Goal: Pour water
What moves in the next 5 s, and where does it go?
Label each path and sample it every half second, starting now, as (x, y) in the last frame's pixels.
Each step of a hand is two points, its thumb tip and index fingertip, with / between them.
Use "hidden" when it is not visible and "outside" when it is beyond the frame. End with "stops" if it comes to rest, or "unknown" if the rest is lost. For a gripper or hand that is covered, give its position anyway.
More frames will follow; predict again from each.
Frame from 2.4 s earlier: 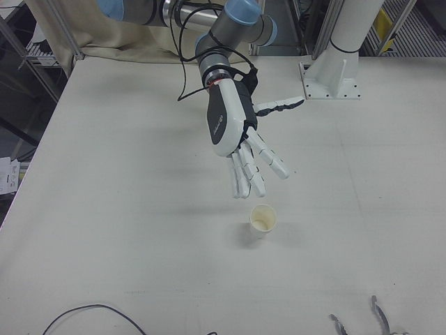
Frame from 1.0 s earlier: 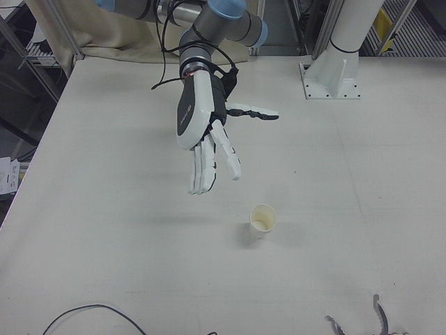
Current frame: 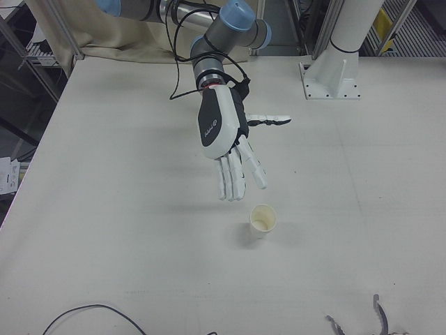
left robot hand: (290, 119)/(263, 186) (292, 120)/(267, 187) (294, 120)/(270, 187) (295, 120)/(274, 187) (296, 120)/(276, 187) (297, 120)/(278, 186) (299, 118)/(280, 185) (300, 118)/(282, 185) (301, 117)/(283, 185) (301, 115)/(283, 184) (298, 121)/(279, 190)

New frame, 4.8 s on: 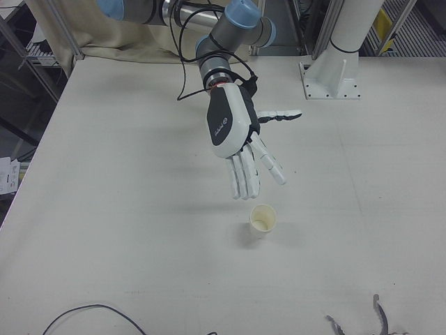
left robot hand: (302, 113)/(284, 183) (292, 135)/(270, 203) (283, 157)/(256, 224) (278, 174)/(253, 236) (274, 187)/(254, 245) (272, 192)/(251, 248) (269, 196)/(248, 249) (270, 199)/(252, 249) (276, 202)/(261, 248) (281, 205)/(270, 247) (282, 208)/(274, 233)

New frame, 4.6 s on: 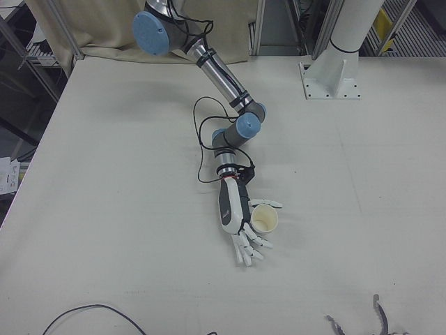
white paper cup: (264, 221) (268, 216) (285, 208) (302, 199) (321, 188) (355, 156) (389, 125) hidden hidden (376, 146) (338, 161)
brown paper cup: hidden hidden hidden hidden (422, 174) (412, 170) (402, 166) (399, 167) (425, 178) (444, 186) hidden
left robot hand: (282, 206)/(272, 246) (283, 208)/(275, 230) (296, 196)/(293, 224) (308, 183)/(310, 217) (323, 169)/(330, 208) (368, 138)/(381, 167) (411, 109)/(431, 128) (419, 140)/(433, 159) (413, 126)/(426, 153) (396, 120)/(408, 154) (352, 137)/(359, 174)
right robot hand: outside outside outside outside (408, 163)/(413, 184) (399, 158)/(403, 179) (390, 154)/(392, 174) (385, 156)/(388, 172) outside outside outside

